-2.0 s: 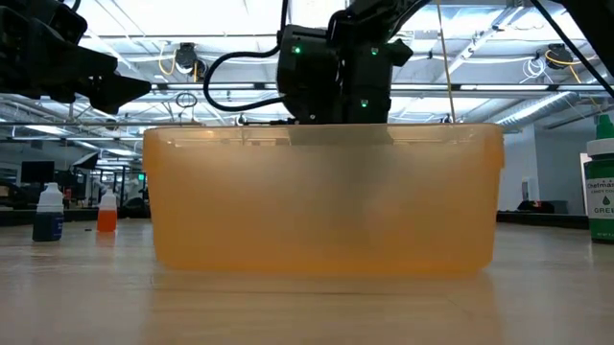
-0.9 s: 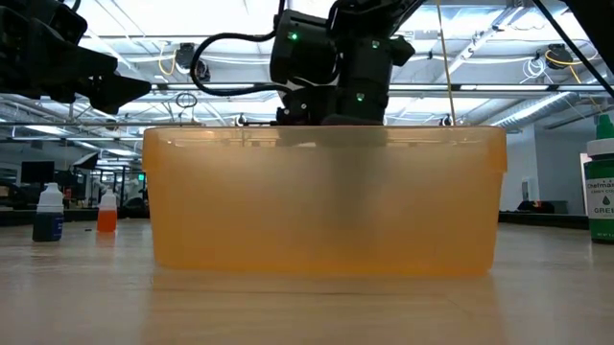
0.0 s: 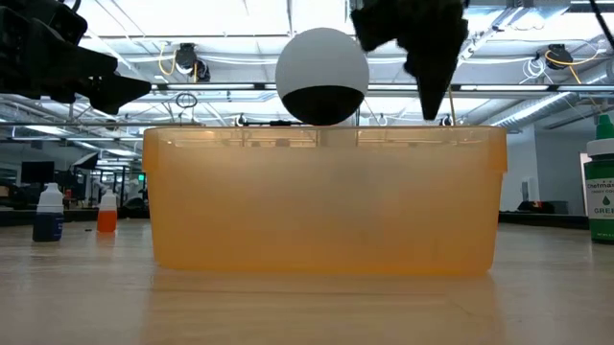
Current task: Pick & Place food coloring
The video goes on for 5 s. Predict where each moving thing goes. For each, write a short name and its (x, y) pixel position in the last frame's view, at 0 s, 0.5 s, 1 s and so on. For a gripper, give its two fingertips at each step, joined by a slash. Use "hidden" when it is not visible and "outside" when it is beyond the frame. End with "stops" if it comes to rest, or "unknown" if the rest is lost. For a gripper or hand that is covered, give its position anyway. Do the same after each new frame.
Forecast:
robot's right gripper: (432, 110)/(430, 115) (454, 157)/(454, 156) (448, 188)/(449, 185) (450, 209)/(451, 206) (448, 215)/(449, 212) (451, 225)/(452, 220) (439, 210)/(439, 210) (367, 97)/(367, 99) (332, 162)/(330, 161) (360, 226)/(357, 224) (361, 231)/(351, 224)

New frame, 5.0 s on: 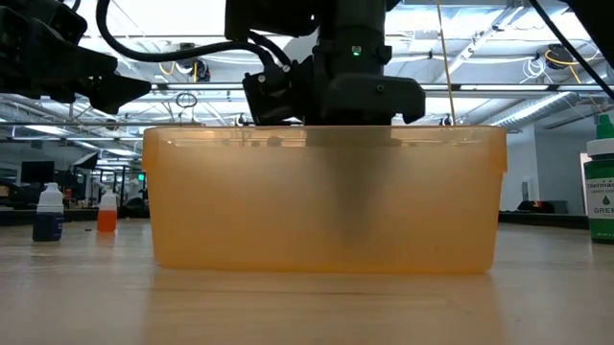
large green food coloring bottle: (605, 182) (605, 182) (605, 182) (605, 182) (605, 182) (605, 182) (604, 182) (579, 166) (472, 85) (367, 38) (376, 149)
robot's right gripper: (361, 231)/(351, 224) (344, 175)/(337, 175) (354, 72)/(349, 83) (379, 94)/(378, 95) (525, 89)/(529, 96) (601, 117)/(603, 124) (601, 162)/(600, 166) (591, 178)/(590, 180) (446, 75)/(442, 88) (363, 28)/(362, 37) (381, 143)/(378, 144)

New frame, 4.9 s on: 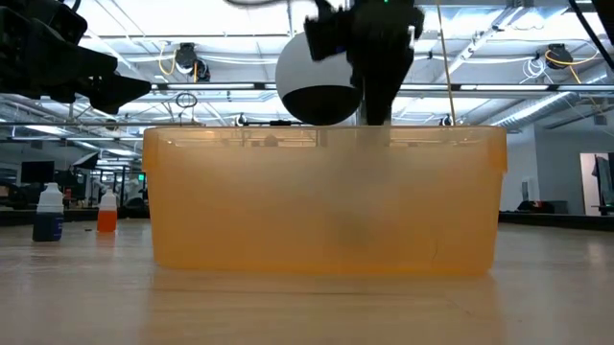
large green food coloring bottle: (374, 140) (385, 187) stops
large blue food coloring bottle: hidden hidden hidden hidden hidden hidden hidden hidden hidden (437, 67) (443, 81)
robot's right gripper: (379, 128)/(375, 130) (392, 186)/(389, 186) (391, 182)/(389, 182) (375, 96)/(379, 101) (379, 131)/(388, 133) (384, 154)/(392, 155) (401, 181)/(408, 179) (393, 188)/(400, 186) (399, 183)/(400, 182) (417, 83)/(417, 89) (443, 72)/(432, 81)

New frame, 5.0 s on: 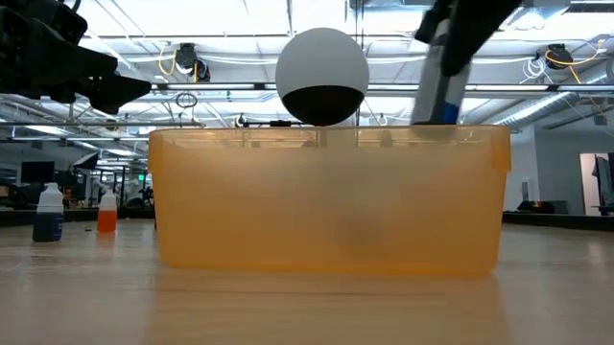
translucent orange plastic tub: (330, 200) (330, 200) (330, 200) (379, 200) (386, 200) stops
large blue food coloring bottle: (443, 81) (398, 127) (403, 146) (419, 177) stops
robot's right gripper: (443, 72)/(432, 81) (404, 126)/(394, 127) (412, 147)/(402, 147) (429, 184)/(418, 182) (432, 186)/(415, 186) (425, 100)/(415, 118) (374, 94)/(382, 101) (368, 170)/(374, 170) (361, 201)/(368, 198) (359, 202)/(365, 202) (360, 200)/(361, 200)

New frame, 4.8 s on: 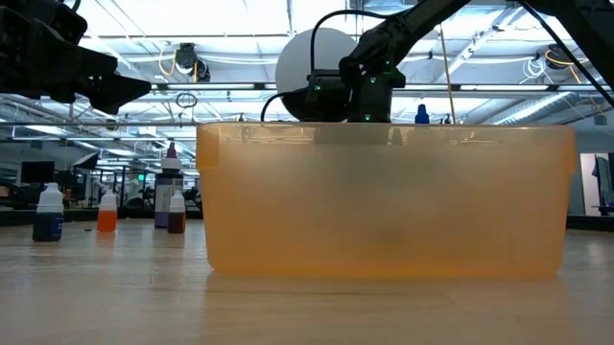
small dark food coloring bottle: hidden hidden (330, 93) (364, 143) (411, 197) (405, 214) (387, 223) stops
robot's right gripper: (361, 202)/(363, 202) (350, 169)/(350, 169) (326, 62)/(325, 65) (368, 136)/(364, 138) (411, 176)/(405, 177) (415, 202)/(409, 203) (415, 197)/(392, 204) outside/(409, 30) outside outside outside

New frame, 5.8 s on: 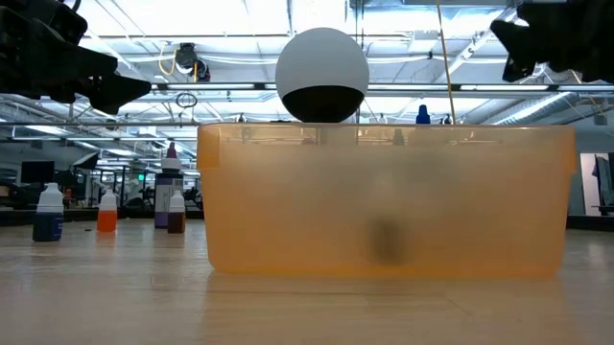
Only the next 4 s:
robot's left gripper: (154, 86)/(121, 64) (154, 86)/(122, 64) (154, 86)/(122, 64) (154, 62)/(123, 29) (154, 54)/(122, 13) (149, 101)/(144, 58) (121, 133)/(101, 105) (86, 192)/(55, 191) (67, 238)/(29, 249)
robot's right gripper: (511, 14)/(491, 26) (500, 73)/(481, 84) (499, 81)/(481, 93) stops

